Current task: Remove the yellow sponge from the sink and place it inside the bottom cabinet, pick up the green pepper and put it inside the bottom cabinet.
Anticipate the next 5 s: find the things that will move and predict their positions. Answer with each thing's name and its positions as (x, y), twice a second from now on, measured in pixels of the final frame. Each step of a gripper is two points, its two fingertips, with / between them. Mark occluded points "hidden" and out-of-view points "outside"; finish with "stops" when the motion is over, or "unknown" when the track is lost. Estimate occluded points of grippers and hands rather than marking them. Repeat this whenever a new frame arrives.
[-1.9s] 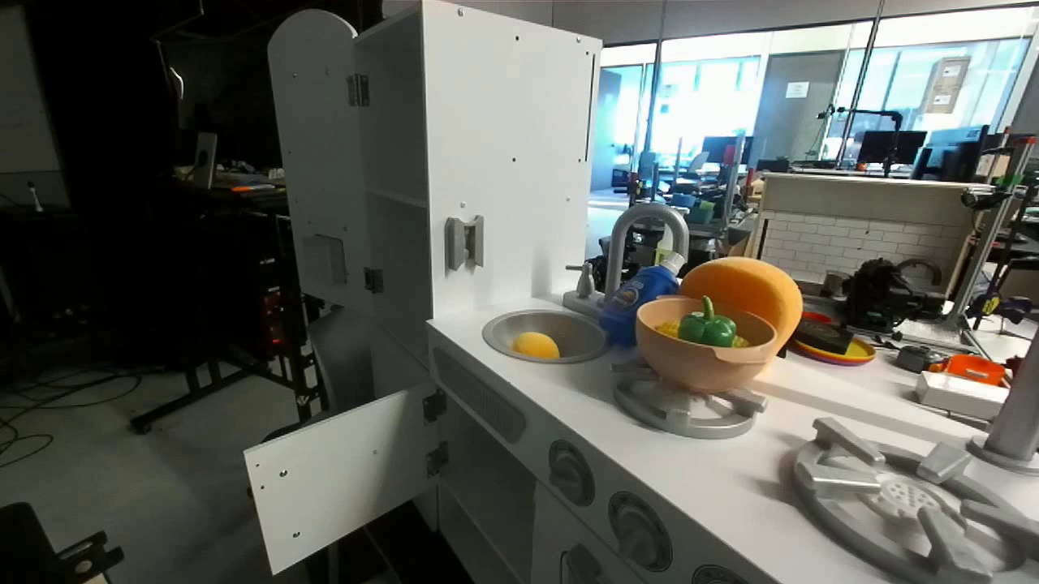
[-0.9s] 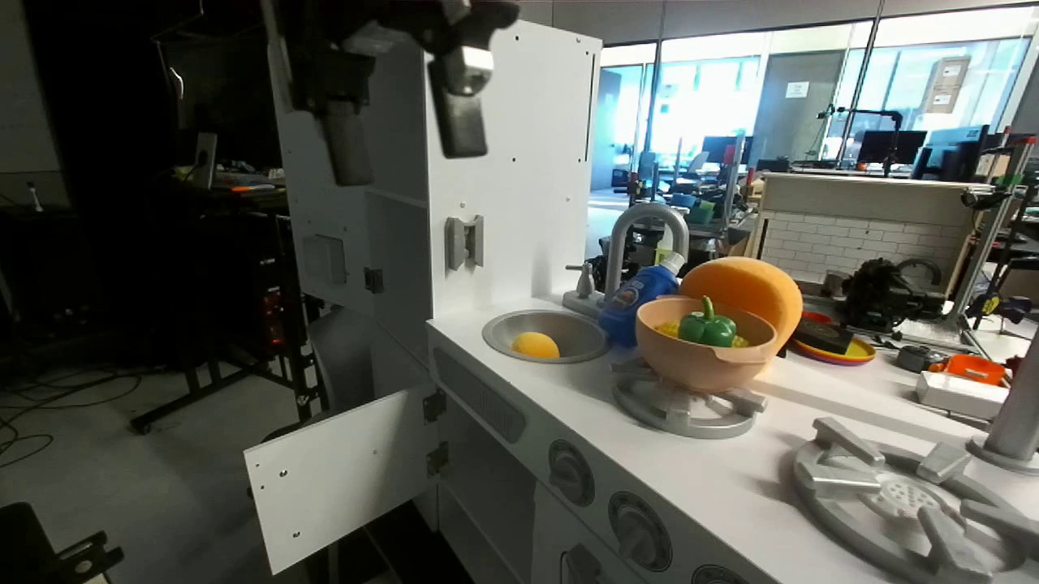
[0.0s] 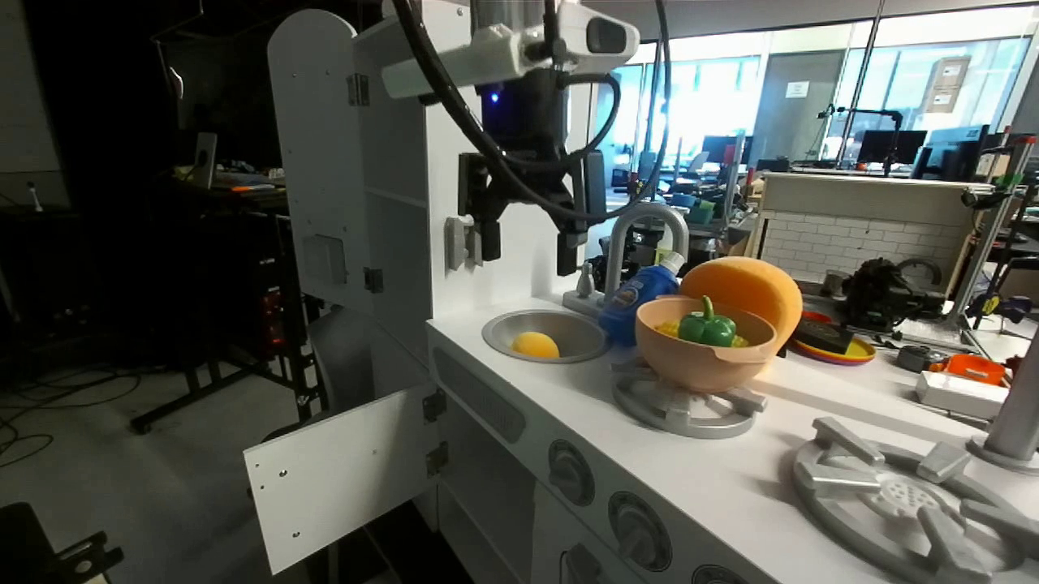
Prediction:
gripper: (565, 273)/(495, 262) (565, 315)/(503, 301) (558, 321)/(501, 308) (597, 338)/(535, 325) (612, 350)/(548, 337) (609, 346)/(544, 335) (591, 323)/(526, 313) (562, 331)/(499, 321) (563, 338)/(499, 329) (570, 341)/(505, 332) (567, 363)/(507, 355)

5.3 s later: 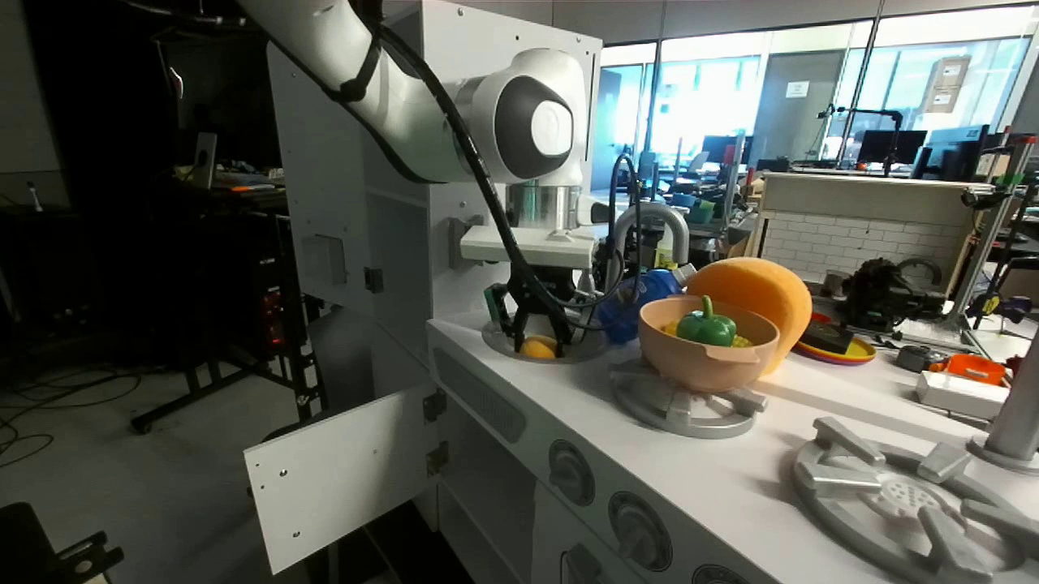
yellow sponge: (537, 349) (559, 308) (539, 330) (508, 368) (477, 405) (420, 479) (360, 557) (398, 554) (438, 540) (464, 530) (478, 529)
gripper: (559, 370)/(522, 365) (566, 329)/(548, 328) (584, 239)/(563, 240) (553, 283)/(529, 282) (497, 402)/(473, 398) (381, 545)/(358, 536) (361, 573)/(341, 562) (408, 557)/(390, 550) (449, 531)/(433, 527) (475, 526)/(460, 523) (492, 526)/(477, 524)

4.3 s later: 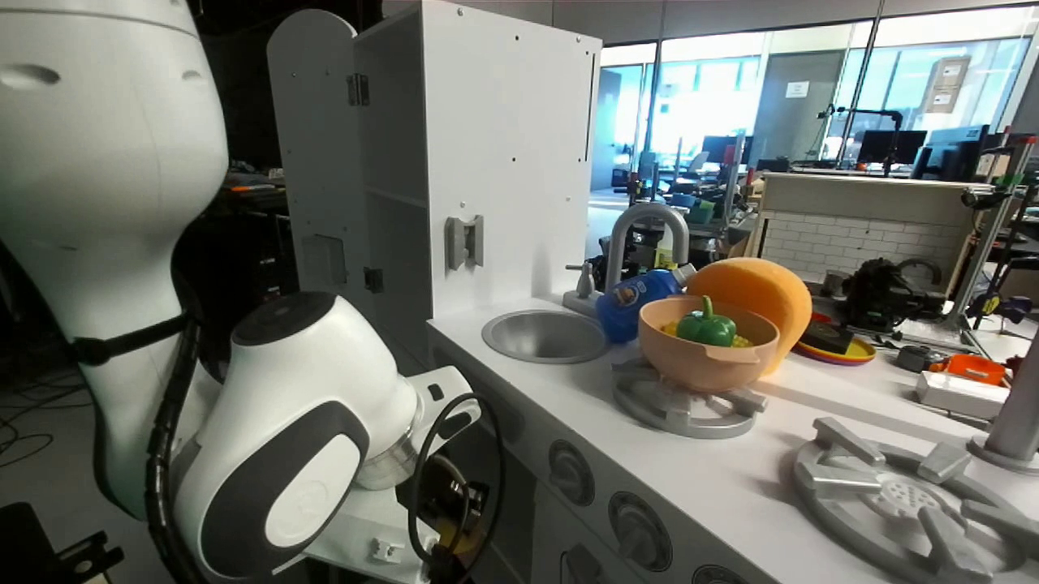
yellow sponge: (456, 532) (473, 529) (483, 529) (491, 529) (495, 527) (500, 526) (507, 523) (512, 518) (515, 511) stops
gripper: (465, 525)/(449, 522) (486, 527)/(471, 525) (496, 524)/(481, 522) (502, 523)/(487, 521) (505, 522)/(490, 521) (510, 521)/(496, 520) (529, 511)/(491, 510) (534, 497)/(480, 499) (506, 487)/(452, 491) (465, 472)/(402, 480) (474, 425)/(392, 435)

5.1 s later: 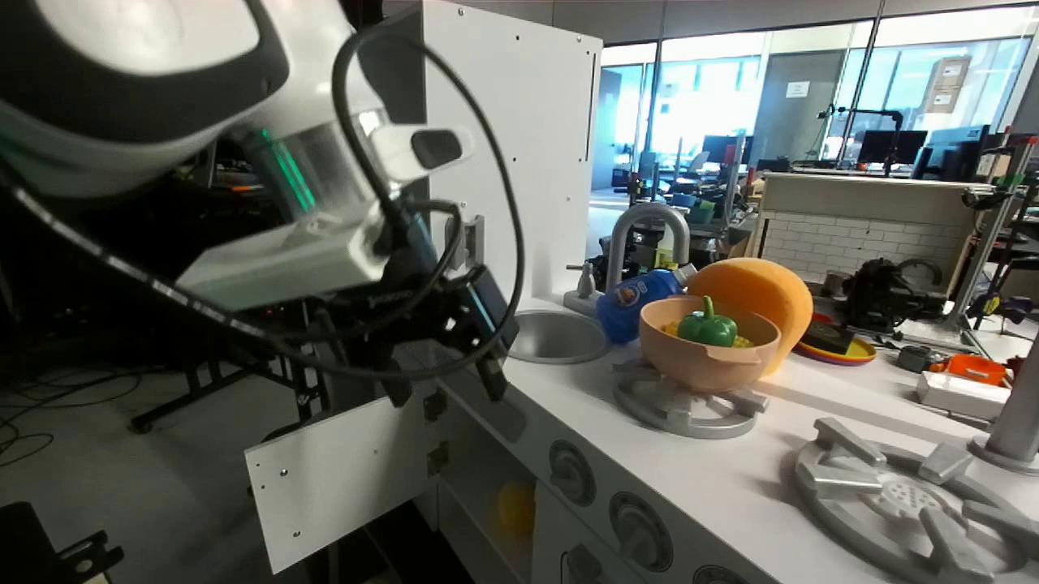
green pepper: (706, 334) (706, 334) (706, 334) (706, 334) (706, 334) (706, 334) (706, 334) (706, 334) (706, 334) (708, 330) (711, 304)
gripper: (494, 395)/(407, 402) (603, 186)/(494, 206) (793, 84)/(638, 119) (861, 164)/(704, 180) (832, 241)/(695, 242) (754, 310)/(646, 303) (766, 307)/(658, 301) (762, 323)/(658, 316) (754, 330)/(666, 323) (733, 333)/(682, 329) (742, 302)/(690, 300)

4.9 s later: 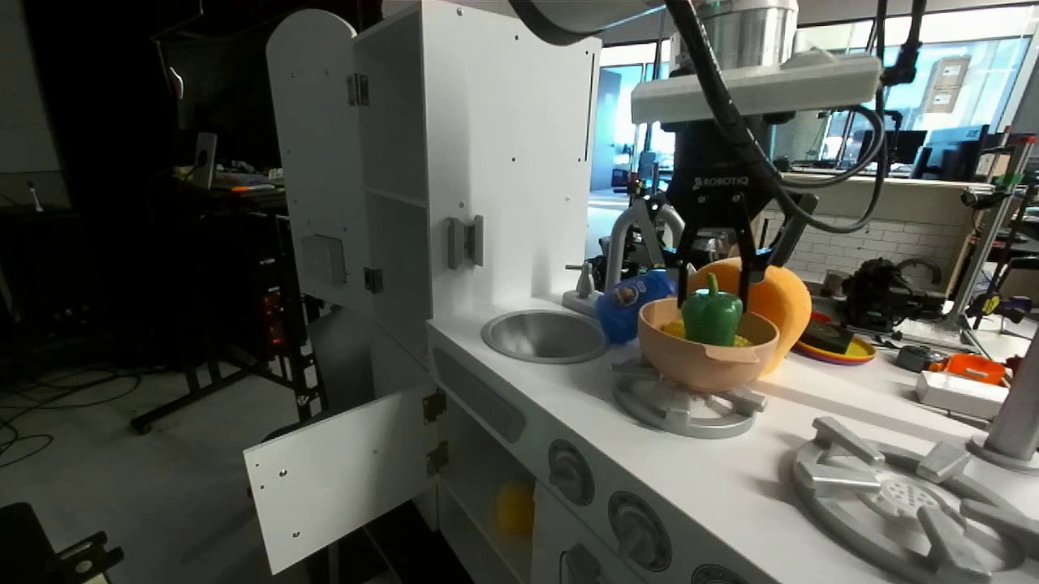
green pepper: (711, 318) (709, 218) (656, 125) (511, 242) (421, 373) (364, 503) (399, 505) (417, 479) (432, 469) (445, 483) (458, 496)
gripper: (739, 313)/(687, 310) (737, 204)/(683, 208) (682, 114)/(621, 121) (550, 196)/(484, 200) (414, 397)/(345, 408) (403, 465)/(344, 478) (428, 467)/(378, 480) (451, 427)/(411, 440) (442, 441)/(408, 455) (453, 469)/(423, 484) (461, 499)/(436, 514)

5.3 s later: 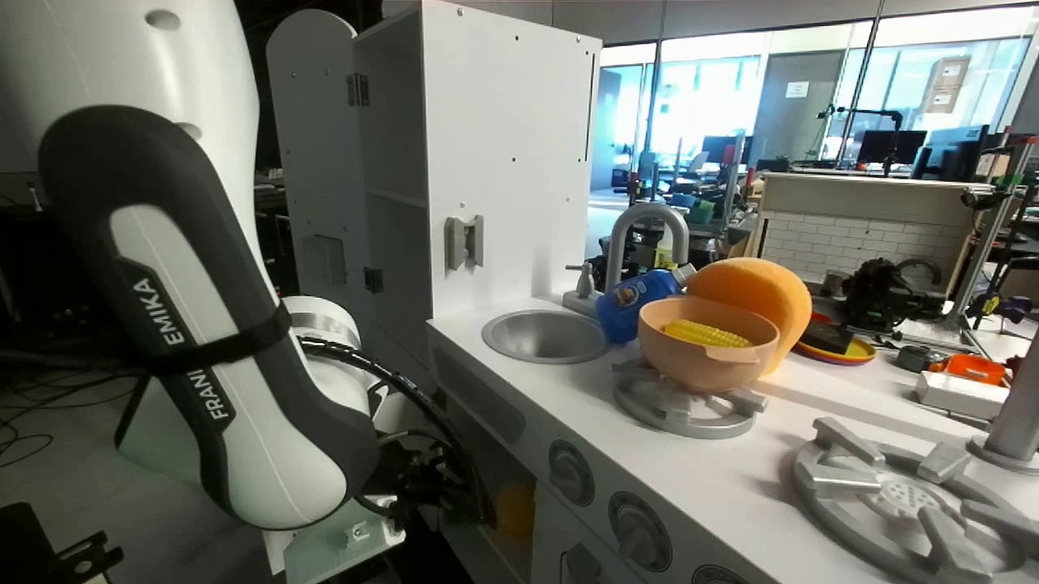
green pepper: (464, 503) (476, 481) (489, 465) (495, 462) hidden hidden hidden hidden hidden hidden hidden
gripper: (470, 483)/(445, 496) (478, 448)/(456, 460) (485, 452)/(464, 465) (506, 453)/(487, 465) (521, 446)/(501, 460) (530, 437)/(495, 463) (504, 457)/(465, 485) (472, 458)/(425, 492) (425, 414)/(364, 453) (298, 349)/(231, 380) (264, 355)/(203, 380)

